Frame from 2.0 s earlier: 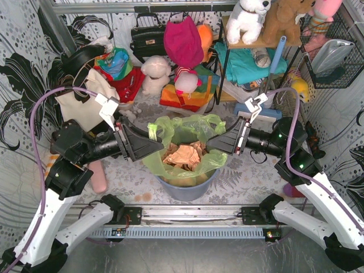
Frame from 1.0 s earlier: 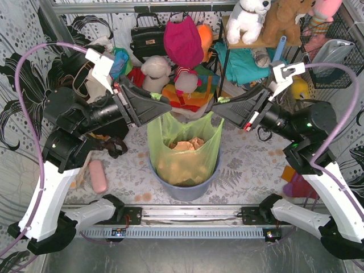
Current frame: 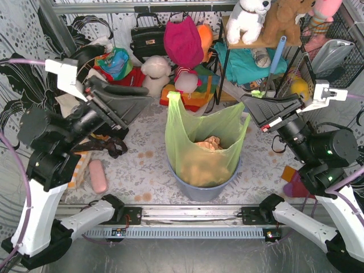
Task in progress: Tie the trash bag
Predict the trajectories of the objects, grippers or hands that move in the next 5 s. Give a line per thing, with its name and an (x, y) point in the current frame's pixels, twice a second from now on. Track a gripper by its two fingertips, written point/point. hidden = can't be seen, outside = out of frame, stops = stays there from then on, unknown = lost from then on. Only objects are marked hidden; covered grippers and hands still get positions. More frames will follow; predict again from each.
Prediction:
green plastic trash bag: (203, 146) (203, 146) (205, 148) (203, 147) (203, 147) (200, 142) (196, 135) (198, 134) (194, 133) (191, 135) (189, 135)
blue trash bin: (204, 165) (204, 165) (204, 165) (204, 165) (204, 165) (201, 163) (198, 158) (203, 157) (197, 156) (194, 158) (192, 156)
robot's left gripper: (148, 88)/(153, 96) (175, 103)/(176, 113) (183, 112)/(179, 122) (178, 122)/(173, 135) (193, 104)/(188, 112) (171, 86)/(171, 86) (164, 81)/(165, 81) (167, 73)/(167, 73) (156, 82)/(156, 82) (152, 70)/(152, 70) (164, 83)/(164, 83)
robot's right gripper: (243, 95)/(244, 94) (238, 95)/(239, 94) (238, 95)/(239, 94) (238, 96)/(239, 95) (224, 98)/(225, 97) (219, 92)/(219, 92) (221, 83)/(221, 83) (215, 76)/(215, 76) (215, 89)/(215, 89) (206, 75)/(206, 75) (203, 86)/(203, 86)

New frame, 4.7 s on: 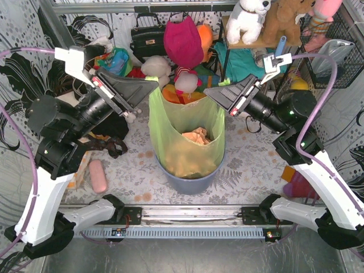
green plastic trash bag: (187, 135) (190, 134) (192, 134) (193, 135) (191, 131) (182, 135) (177, 141) (177, 142) (177, 142) (177, 142) (180, 131)
blue trash bin: (189, 158) (194, 156) (196, 155) (196, 155) (195, 153) (184, 157) (177, 160) (177, 160) (177, 160) (177, 160) (179, 155)
robot's left gripper: (157, 80)/(157, 80) (162, 76)/(162, 76) (162, 94)/(162, 95) (165, 94)/(165, 94) (165, 85)/(165, 85) (157, 74)/(157, 75) (156, 90)/(160, 93) (151, 90)/(156, 93) (156, 90)/(160, 92) (157, 89)/(161, 92) (164, 76)/(164, 76)
robot's right gripper: (206, 89)/(206, 89) (201, 74)/(202, 74) (222, 99)/(227, 100) (222, 97)/(226, 97) (226, 84)/(226, 84) (211, 88)/(211, 88) (215, 96)/(217, 96) (205, 93)/(207, 93) (205, 99)/(207, 99) (205, 107)/(206, 107) (202, 85)/(202, 85)

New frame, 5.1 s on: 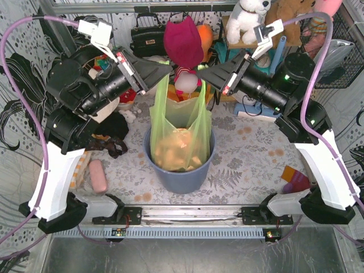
green plastic trash bag: (180, 129) (190, 126) (185, 122) (176, 131) (173, 133) stops
blue trash bin: (180, 154) (194, 146) (189, 146) (180, 151) stops
robot's left gripper: (168, 65)/(168, 65) (168, 75)/(168, 75) (161, 63)/(162, 63) (161, 83)/(162, 83) (135, 82)/(144, 86) (158, 120)/(161, 127) (163, 114)/(164, 122) (190, 115)/(194, 125) (191, 114)/(203, 125) (198, 109)/(211, 120) (184, 88)/(199, 102)
robot's right gripper: (200, 71)/(200, 71) (206, 90)/(206, 90) (204, 76)/(204, 76) (201, 85)/(201, 85) (203, 81)/(207, 81) (208, 86)/(212, 87) (208, 83)/(212, 83) (206, 83)/(210, 83) (206, 81)/(208, 82) (203, 80)/(203, 80) (210, 91)/(210, 91)

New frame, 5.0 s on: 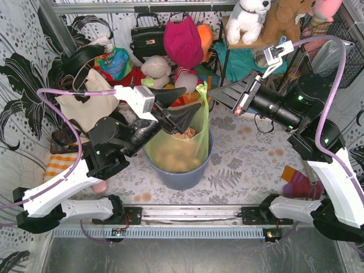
robot's left gripper: (185, 88)/(200, 102) (195, 88)/(208, 106) (197, 89)/(210, 107) (199, 87)/(213, 104) (203, 86)/(210, 95) (206, 93)/(206, 93) (201, 102)/(201, 102) (197, 123)/(197, 123) (195, 131)/(195, 131) stops
robot's right gripper: (210, 91)/(210, 91) (210, 92)/(212, 91) (203, 86)/(203, 86) (206, 87)/(206, 87) (205, 90)/(205, 90) (207, 90)/(208, 90) (207, 85)/(209, 85) (186, 80)/(189, 76) (162, 87)/(165, 80) (161, 84)/(163, 80) (160, 84)/(163, 79)

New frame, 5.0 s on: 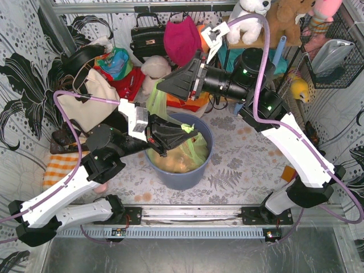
robot's left gripper: (197, 130)/(197, 130) (195, 129)/(195, 129) (194, 129)/(194, 129) (189, 120)/(189, 120) (180, 118)/(180, 118) (179, 118)/(179, 118) (179, 118)/(179, 118) (179, 119)/(179, 119) stops
robot's right gripper: (160, 84)/(162, 79) (159, 82)/(160, 81) (160, 78)/(160, 78) (162, 74)/(162, 74) (191, 102)/(191, 102) (188, 135)/(188, 135) (178, 152)/(178, 152) (163, 148)/(163, 148) (173, 136)/(173, 136) (181, 126)/(181, 126) (183, 115)/(183, 115)

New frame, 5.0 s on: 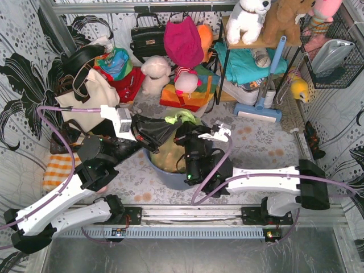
robot's left gripper: (181, 121)/(181, 121) (174, 114)/(182, 129) (154, 98)/(169, 106) (149, 104)/(166, 112) (141, 96)/(158, 101) (154, 99)/(164, 105) (168, 112)/(170, 114) (169, 122)/(169, 122) (168, 126)/(168, 126) (171, 132)/(171, 132) (173, 136)/(174, 139)
robot's right gripper: (184, 115)/(184, 115) (184, 113)/(184, 113) (183, 109)/(183, 109) (177, 111)/(177, 111) (177, 112)/(177, 112) (179, 111)/(179, 111) (182, 104)/(182, 104) (178, 100)/(178, 100) (165, 110)/(165, 110) (161, 109)/(161, 109) (160, 116)/(160, 116)

